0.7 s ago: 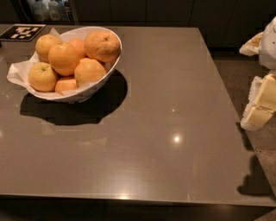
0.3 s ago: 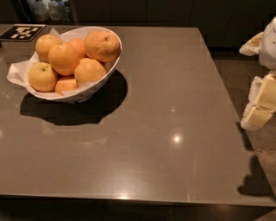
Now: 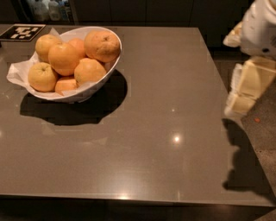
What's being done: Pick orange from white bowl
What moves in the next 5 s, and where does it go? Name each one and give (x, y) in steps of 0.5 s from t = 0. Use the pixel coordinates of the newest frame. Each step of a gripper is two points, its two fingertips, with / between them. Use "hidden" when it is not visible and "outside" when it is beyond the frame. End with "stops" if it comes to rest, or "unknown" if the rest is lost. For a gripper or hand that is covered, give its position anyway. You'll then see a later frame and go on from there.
robot gripper: (233, 115)/(232, 103) (183, 86)/(183, 74) (157, 73)/(158, 62) (138, 68)/(140, 57) (112, 62)/(114, 50) (87, 55)/(91, 44) (68, 54)/(74, 43) (53, 56)/(61, 45) (52, 56)/(60, 45) (53, 56)/(61, 44) (54, 58)/(63, 45)

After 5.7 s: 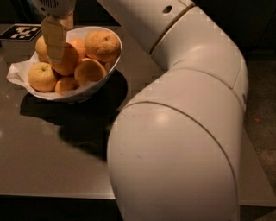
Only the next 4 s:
orange: (64, 59) (64, 59) (64, 59) (64, 59) (64, 59) (63, 59) (65, 55) (65, 51) (62, 47)
robot gripper: (56, 62)/(64, 47) (57, 65)/(65, 49) (58, 69)/(66, 51) (60, 73)/(68, 52) (60, 73)/(68, 53) (58, 71)/(67, 53) (60, 67)/(69, 49) (60, 67)/(68, 47) (58, 68)/(66, 45)

